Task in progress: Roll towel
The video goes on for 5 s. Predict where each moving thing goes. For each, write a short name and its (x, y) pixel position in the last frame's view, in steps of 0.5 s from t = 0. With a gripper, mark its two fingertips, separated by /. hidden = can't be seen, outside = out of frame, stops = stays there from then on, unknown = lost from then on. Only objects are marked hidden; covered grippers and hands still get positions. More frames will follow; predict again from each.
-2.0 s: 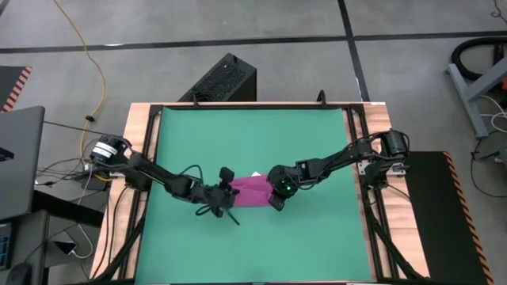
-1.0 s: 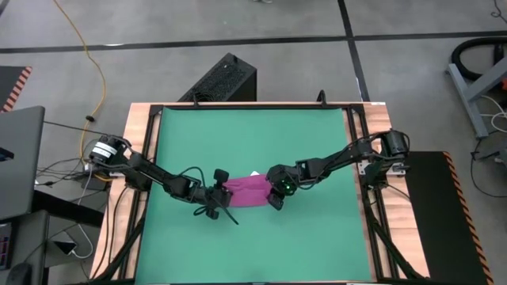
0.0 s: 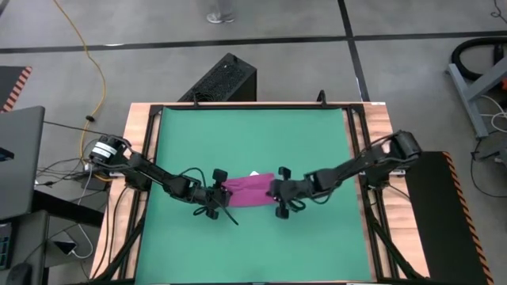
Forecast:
robot's right gripper: (265, 195)/(265, 194) (264, 194)/(264, 194) (264, 194)/(264, 194) (263, 195)/(263, 194) (265, 206)/(264, 202) (265, 212)/(262, 200) (266, 204)/(264, 192) (269, 200)/(267, 189) stops

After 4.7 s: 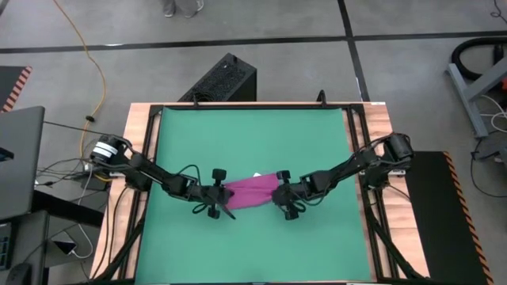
robot's left gripper: (232, 193)/(232, 193) (232, 196)/(232, 196) (230, 201)/(230, 201) (230, 201)/(230, 201) (229, 202)/(229, 202) (228, 202)/(228, 202) (228, 202)/(228, 202) (228, 202)/(228, 202) (228, 203)/(228, 203) (218, 201)/(218, 201) (229, 203)/(229, 203)
robot's right gripper: (274, 198)/(274, 197) (269, 194)/(268, 193) (270, 186)/(270, 185) (267, 185)/(267, 184) (262, 186)/(262, 186) (268, 187)/(268, 186) (268, 181)/(268, 181) (267, 179)/(267, 178) (264, 179)/(264, 179) (264, 183)/(264, 183) (264, 184)/(264, 183)

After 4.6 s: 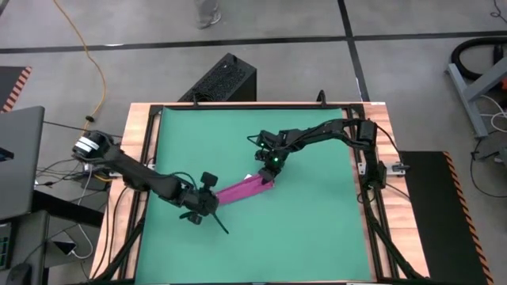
robot's left gripper: (215, 199)/(215, 199) (231, 200)/(231, 200) (227, 192)/(227, 192) (224, 193)/(224, 193) (224, 193)/(224, 193) (222, 193)/(222, 193) (222, 192)/(222, 192) (222, 192)/(222, 192) (227, 189)/(227, 189) (239, 190)/(239, 190) (233, 189)/(233, 189)
robot's right gripper: (264, 183)/(264, 183) (264, 184)/(264, 183) (262, 184)/(263, 183) (259, 177)/(260, 175) (253, 163)/(254, 159) (250, 174)/(249, 172) (257, 170)/(257, 170) (256, 174)/(256, 174) stops

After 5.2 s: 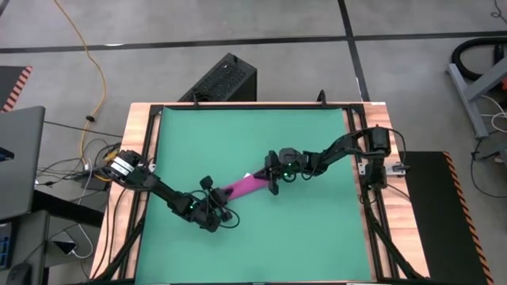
magenta towel: (246, 186) (246, 186) (245, 192) (242, 192) (240, 192) (237, 192) stops
robot's left gripper: (230, 190)/(230, 190) (227, 192)/(227, 192) (225, 194)/(225, 194) (223, 188)/(223, 188) (225, 190)/(225, 190) (227, 190)/(227, 190) (230, 188)/(230, 188) (217, 186)/(217, 186) (217, 189)/(217, 189) (217, 189)/(217, 189) (220, 193)/(220, 193)
robot's right gripper: (254, 176)/(254, 176) (256, 169)/(256, 169) (262, 183)/(262, 182) (261, 183)/(261, 183) (248, 185)/(248, 185) (240, 190)/(240, 190) (243, 193)/(243, 193) stops

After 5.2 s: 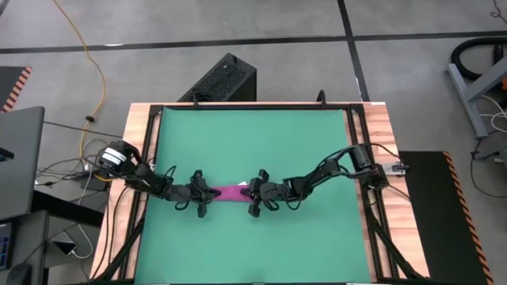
magenta towel: (234, 193) (238, 197) (239, 198) (239, 198) (240, 198) (242, 199) (243, 199) stops
robot's left gripper: (219, 195)/(219, 195) (224, 202)/(224, 202) (223, 201)/(223, 201) (224, 201)/(224, 201) (224, 195)/(224, 195) (224, 190)/(224, 190) (231, 197)/(231, 197) (234, 195)/(234, 195) (233, 196)/(233, 196) (231, 199)/(231, 199) (231, 199)/(231, 199)
robot's right gripper: (245, 195)/(245, 195) (251, 199)/(251, 199) (254, 201)/(255, 200) (253, 200)/(253, 199) (252, 196)/(252, 196) (247, 195)/(247, 195) (244, 194)/(244, 194) (246, 194)/(246, 194) (247, 197)/(247, 197) (247, 192)/(248, 192) (248, 187)/(248, 187)

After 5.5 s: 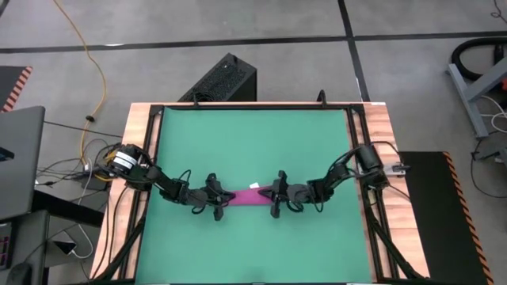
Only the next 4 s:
robot's left gripper: (231, 199)/(231, 199) (230, 200)/(230, 200) (233, 190)/(233, 190) (247, 196)/(247, 196) stops
robot's right gripper: (259, 192)/(259, 191) (262, 192)/(262, 192) (262, 192)/(262, 192) (261, 192)/(261, 192) (261, 193)/(261, 192) (248, 194)/(248, 194) (252, 193)/(252, 193) (260, 192)/(260, 191) (259, 191)/(259, 191)

